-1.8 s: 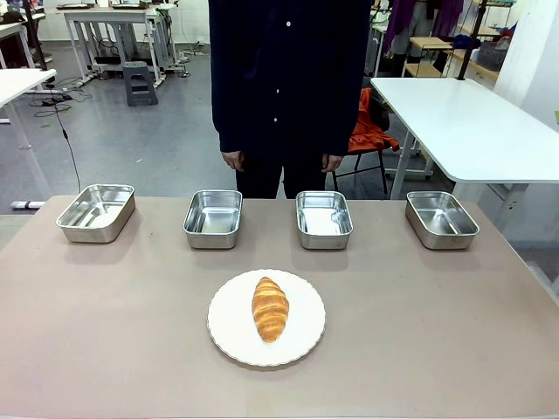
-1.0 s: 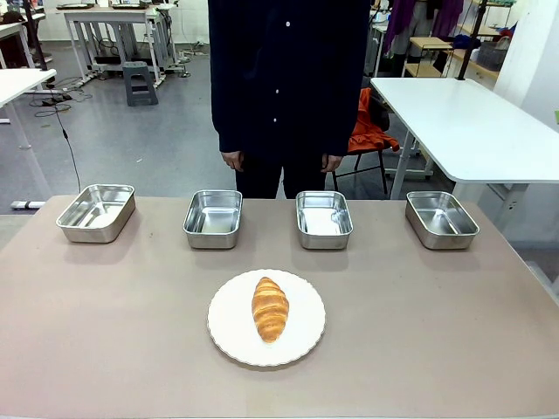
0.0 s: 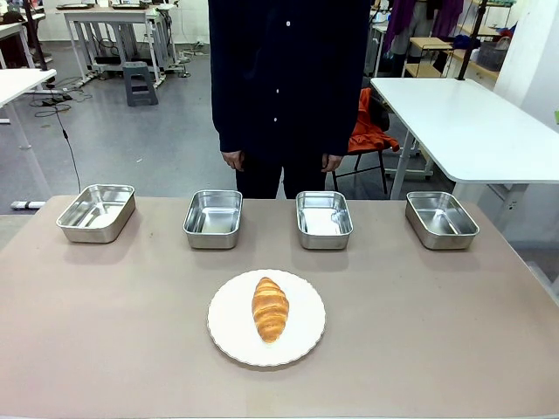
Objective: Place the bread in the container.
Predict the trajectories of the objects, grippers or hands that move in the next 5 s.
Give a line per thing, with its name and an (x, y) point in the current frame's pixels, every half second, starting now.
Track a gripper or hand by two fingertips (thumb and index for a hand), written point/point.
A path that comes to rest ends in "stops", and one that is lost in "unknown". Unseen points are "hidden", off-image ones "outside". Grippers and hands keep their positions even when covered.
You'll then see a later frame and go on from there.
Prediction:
hand on the left: (234, 168)/(242, 171) (234, 168)/(242, 171) (238, 168)/(245, 171) (241, 168)/(249, 170) (252, 166)/(260, 170) (257, 168)/(266, 172) (251, 170)/(260, 173) (236, 170)/(245, 173) (226, 171)/(235, 173) stops
hand on the right: (324, 167)/(322, 171) (324, 167)/(322, 171) (362, 167)/(370, 174) (400, 168)/(418, 176) (406, 178)/(425, 187) (409, 183)/(427, 192) (408, 183)/(427, 192) (405, 181)/(427, 192) stops
robot's right gripper: outside/(557, 116) outside/(557, 116) outside/(557, 116) outside/(557, 116) outside/(557, 116) outside/(557, 116) outside/(557, 116) (550, 83)/(522, 84) (446, 129)/(402, 135) (387, 221)/(333, 226) (376, 232)/(324, 236)

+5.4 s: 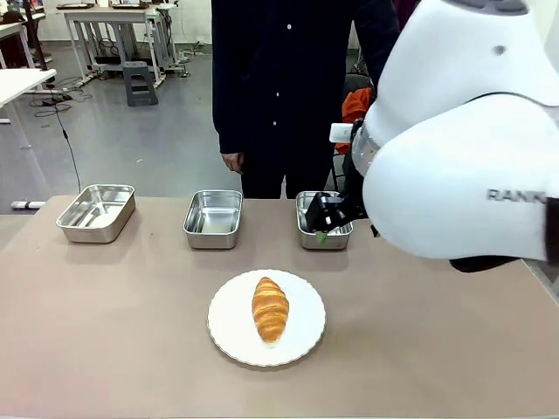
golden croissant: (270, 309) (270, 309) (270, 309) (270, 309) (270, 309) (270, 309) (269, 308) (281, 276) (293, 244) (370, 196) (410, 180)
robot's right gripper: (369, 236)/(318, 240) (302, 270)/(255, 271) (293, 289)/(245, 290) (293, 301)/(245, 301) (291, 311)/(245, 312) (289, 318)/(246, 319) (278, 318)/(257, 318) (280, 317)/(261, 317) (301, 264)/(282, 262) (373, 185)/(353, 184) (424, 190)/(407, 192)

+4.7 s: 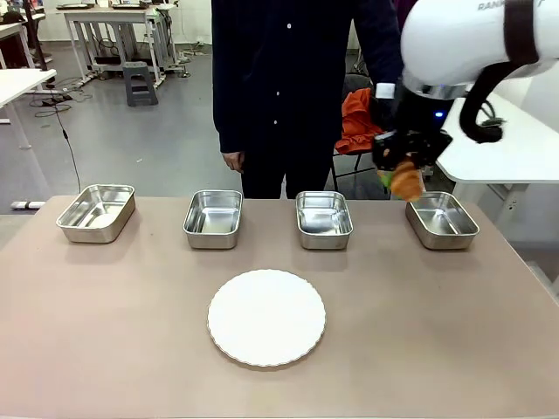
golden croissant: (401, 177) (416, 182) (435, 181) (439, 199) (442, 207) (443, 209) (446, 208) (442, 215) (439, 220) stops
hand on the right: (404, 175)/(425, 191) (404, 175)/(425, 191) (404, 175)/(425, 191) (404, 175)/(424, 191) (404, 175)/(424, 191) (404, 175)/(424, 191) (404, 175)/(424, 191) (404, 175)/(423, 191) (404, 175)/(423, 191) (402, 175)/(422, 189) (366, 167)/(379, 175)
robot's right gripper: (400, 183)/(382, 184) (422, 190)/(404, 192) (437, 188)/(420, 189) (447, 206)/(432, 206) (446, 216)/(432, 216) (447, 218)/(433, 218) (454, 216)/(432, 216) (461, 208)/(430, 209) (461, 207)/(429, 208) (461, 207)/(429, 208) (465, 184)/(430, 183)

